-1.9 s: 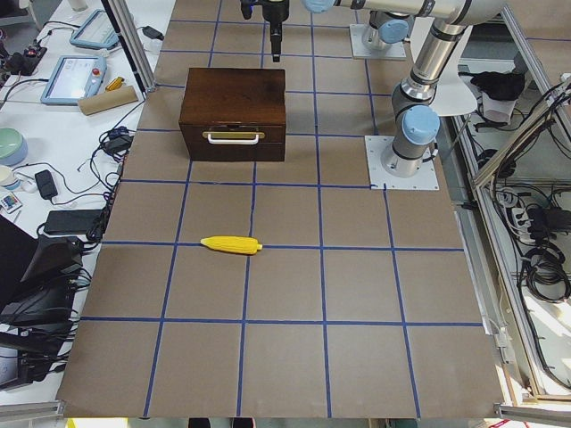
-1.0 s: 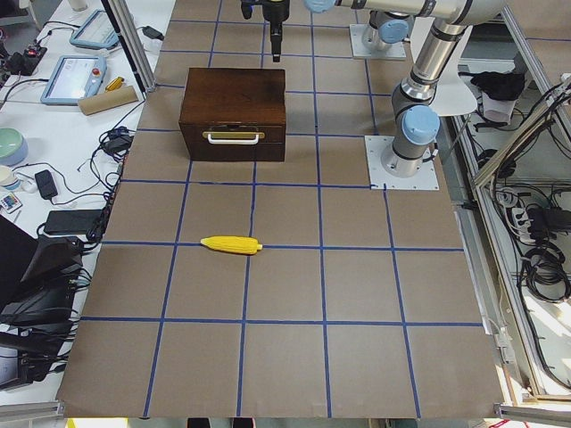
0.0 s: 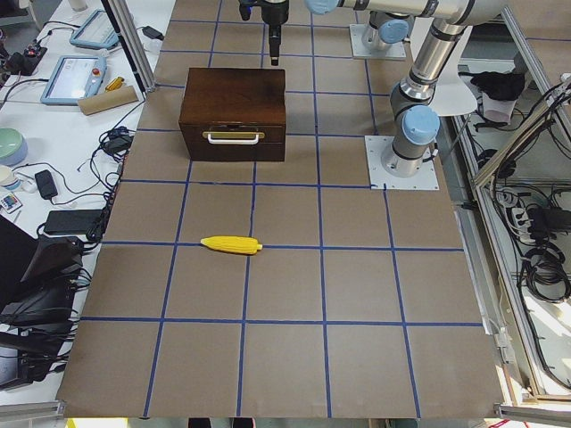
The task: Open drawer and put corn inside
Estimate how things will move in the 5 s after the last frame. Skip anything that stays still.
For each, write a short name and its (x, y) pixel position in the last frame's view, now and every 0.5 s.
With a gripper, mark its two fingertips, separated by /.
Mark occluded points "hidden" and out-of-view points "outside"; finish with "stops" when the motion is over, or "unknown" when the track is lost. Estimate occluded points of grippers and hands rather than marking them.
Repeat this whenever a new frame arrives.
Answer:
robot's left gripper: (275, 66)/(275, 48) (268, 91)/(268, 72) (259, 130)/(257, 108) (242, 161)/(241, 139) (233, 170)/(234, 147) (233, 164)/(235, 140) (236, 164)/(237, 139) (236, 164)/(238, 139) (238, 165)/(239, 141) stops

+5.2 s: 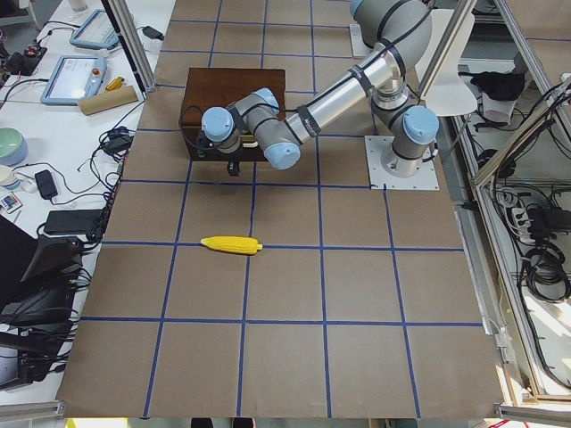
wooden drawer with white handle: (233, 136) (233, 138) (233, 141) (233, 143) (232, 146) (232, 149) stops
robot's left gripper: (237, 170)/(238, 146) (237, 173)/(238, 148) (238, 179)/(238, 154) (240, 185)/(239, 160) (240, 190)/(239, 165) (241, 195)/(239, 169) (241, 199)/(239, 174) (241, 200)/(238, 174) (234, 211)/(233, 185) (225, 235)/(228, 209) (228, 251)/(231, 226)

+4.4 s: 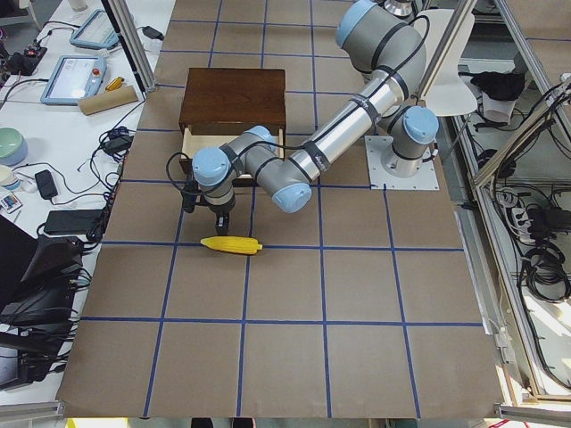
yellow corn cob: (232, 244) (232, 244) (232, 244) (232, 244) (232, 244) (232, 245) (229, 234) (224, 220) (221, 197) (219, 151) (221, 139)
robot's left gripper: (225, 230)/(227, 203) (227, 249)/(231, 223) (231, 258)/(234, 234) (234, 259)/(236, 235) (234, 259)/(236, 236) (235, 253)/(236, 242) (234, 253)/(236, 242) (229, 242)/(230, 238) (226, 209)/(227, 207) (225, 164)/(226, 163) (227, 143)/(228, 142)

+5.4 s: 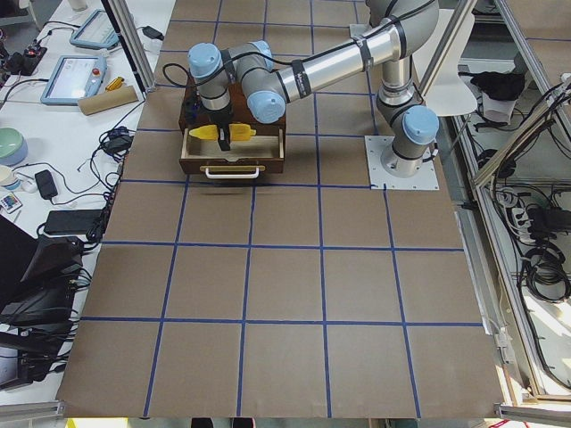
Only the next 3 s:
yellow corn cob: (223, 132) (230, 149) stops
robot's left gripper: (229, 145)/(230, 142) (229, 151)/(230, 132) (232, 136)/(234, 115) (250, 89)/(250, 70) (264, 67)/(265, 49) (273, 61)/(273, 43) (274, 60)/(274, 42)

